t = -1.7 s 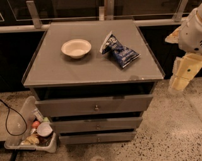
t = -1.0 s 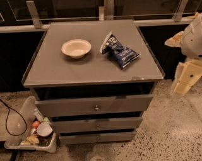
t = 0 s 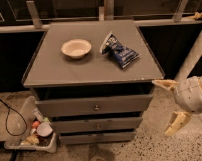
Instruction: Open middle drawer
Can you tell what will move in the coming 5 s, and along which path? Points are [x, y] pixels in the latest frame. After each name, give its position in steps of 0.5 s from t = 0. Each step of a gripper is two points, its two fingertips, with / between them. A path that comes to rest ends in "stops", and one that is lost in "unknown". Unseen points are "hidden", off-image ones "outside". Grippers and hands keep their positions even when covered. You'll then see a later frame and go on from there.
robot gripper: [152, 82]/[165, 135] [148, 86]/[162, 139] [142, 94]/[153, 145] [136, 101]/[143, 148] [136, 102]/[139, 145] [133, 103]/[136, 145] [130, 106]/[132, 145] [128, 110]/[130, 147] [126, 114]/[129, 150] [125, 117]/[128, 152] [124, 117]/[127, 151]

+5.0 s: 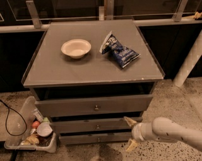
robot gripper: [124, 117]/[127, 151] [123, 117]/[125, 149] [122, 116]/[123, 145] [120, 115]/[120, 142] [119, 114]/[117, 138] [118, 115]/[117, 134] [117, 116]/[116, 130] [117, 118]/[116, 127] [116, 119]/[116, 128] [118, 121]/[118, 130] [118, 122]/[118, 131]

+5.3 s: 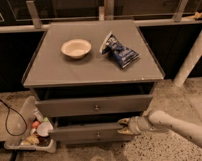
gray wooden drawer with knob: [96, 128] [96, 129] [96, 131] [96, 134] [95, 137] stops
robot gripper: [118, 122]/[118, 131] [119, 122]/[122, 145] [121, 126]/[121, 146] [124, 135]/[126, 149] [127, 143]/[128, 151] [127, 143]/[128, 151] [127, 143]/[128, 151] [127, 142]/[133, 160] [129, 140]/[137, 160] [130, 143]/[137, 160] [130, 144]/[138, 160]

